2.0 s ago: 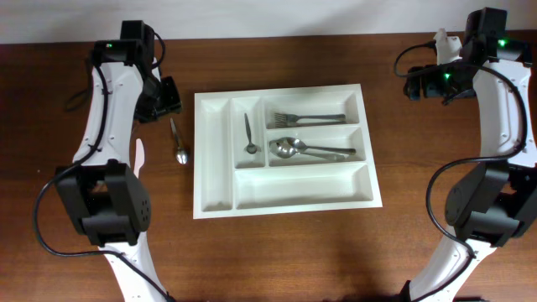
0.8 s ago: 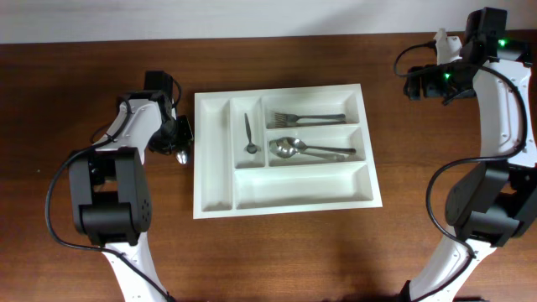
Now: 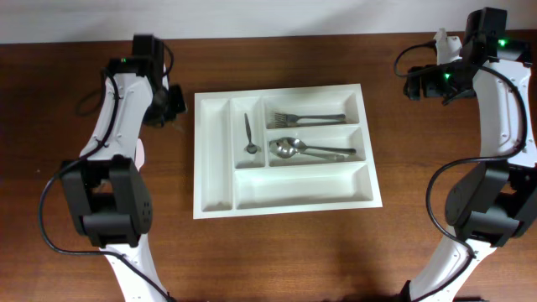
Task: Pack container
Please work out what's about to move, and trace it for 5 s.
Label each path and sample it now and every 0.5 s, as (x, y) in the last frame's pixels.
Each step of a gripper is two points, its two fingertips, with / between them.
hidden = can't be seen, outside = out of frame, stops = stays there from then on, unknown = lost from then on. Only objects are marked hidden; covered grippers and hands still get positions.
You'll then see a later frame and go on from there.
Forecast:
small metal teaspoon: (169, 119) hidden (245, 131) stops
robot's left gripper: (173, 119)/(173, 119) (238, 107)/(238, 107) (246, 130)/(254, 131) (230, 115)/(243, 117) (161, 97)/(176, 98) (93, 109)/(117, 108) (112, 144)/(125, 143) (130, 158)/(142, 158) (136, 170)/(147, 170) (139, 178)/(147, 177) (141, 177)/(143, 177)

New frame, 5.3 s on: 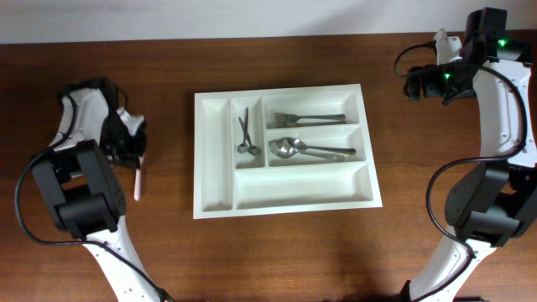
pale pink plastic knife: (139, 168) (138, 160) (138, 160) (138, 160) (138, 160) (139, 162) (154, 144) (176, 117) (204, 109) (209, 121) (218, 142)
robot's left gripper: (138, 169)/(140, 169) (144, 118)/(149, 118) (131, 123)/(151, 123) (127, 159)/(146, 157) (132, 171)/(151, 169) (140, 173)/(144, 172) (129, 144)/(133, 144) (171, 123)/(176, 123) (204, 117)/(209, 117) (208, 131)/(213, 130) (198, 133)/(212, 133)

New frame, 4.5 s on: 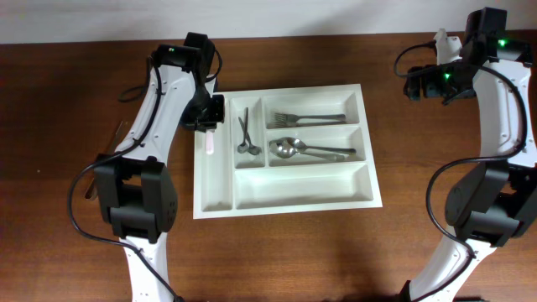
pale pink plastic knife: (209, 122) (219, 143) stops
metal tongs: (110, 161) (110, 161) (110, 161) (110, 161) (110, 161) (110, 161) (110, 161) (110, 161) (110, 161) hidden (146, 118)
robot's left gripper: (208, 131)/(213, 130) (194, 133)/(209, 134) (121, 135)/(137, 136) (110, 144)/(125, 146) (115, 152)/(129, 155) (114, 151)/(126, 153) (113, 148)/(125, 151) (115, 151)/(127, 153) (120, 156)/(129, 158) (123, 157)/(123, 157) (127, 116)/(127, 116)

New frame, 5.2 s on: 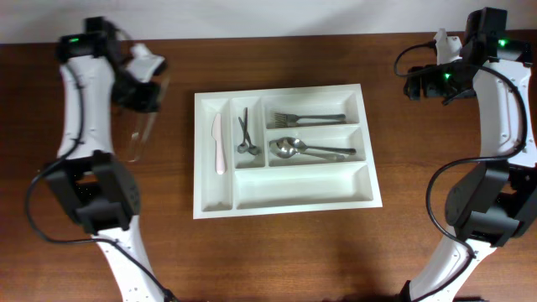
metal tongs: (146, 118) (236, 112) (276, 139) (304, 175) (298, 190) stops
robot's left gripper: (161, 109)/(161, 109) (257, 121)/(257, 121) (311, 154)/(311, 154) (314, 179)/(314, 179) (306, 182)/(309, 194) (303, 142)/(313, 169) (156, 69)/(198, 74) (125, 77)/(168, 75) stops
robot's right gripper: (405, 91)/(443, 89) (405, 91)/(443, 89) (405, 91)/(443, 89) (405, 91)/(443, 89) (405, 91)/(443, 89) (405, 91)/(443, 89) (405, 91)/(443, 89) (405, 91)/(443, 89) (406, 89)/(444, 87) (439, 66)/(509, 45) (474, 170)/outside

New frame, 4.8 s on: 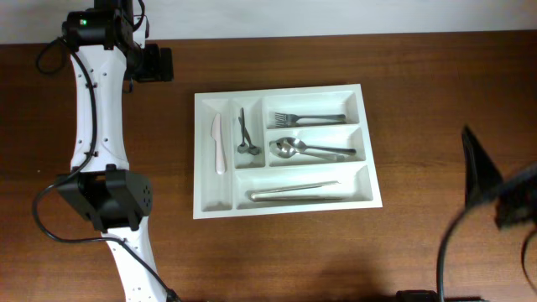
robot's left gripper: (125, 77)/(168, 75) (125, 77)/(168, 75) (125, 77)/(168, 75) (125, 77)/(168, 75) (125, 77)/(168, 75) (125, 77)/(168, 75) (125, 77)/(168, 75) (123, 49)/(175, 50) (33, 139)/(122, 154) (75, 253)/(142, 256) (95, 205)/(152, 200)
robot's right gripper: (463, 127)/outside (452, 189)/outside (387, 186)/(450, 166) (375, 181)/(426, 168) (394, 175)/(443, 174) (390, 182)/(437, 184) stops

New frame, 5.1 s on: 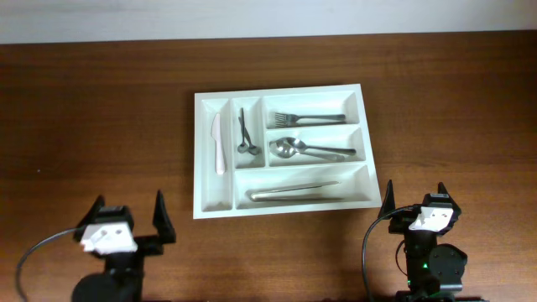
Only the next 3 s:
robot's left gripper: (101, 196)/(156, 191) (126, 190)/(173, 186) (125, 196)/(170, 190) (120, 197)/(165, 190) stops

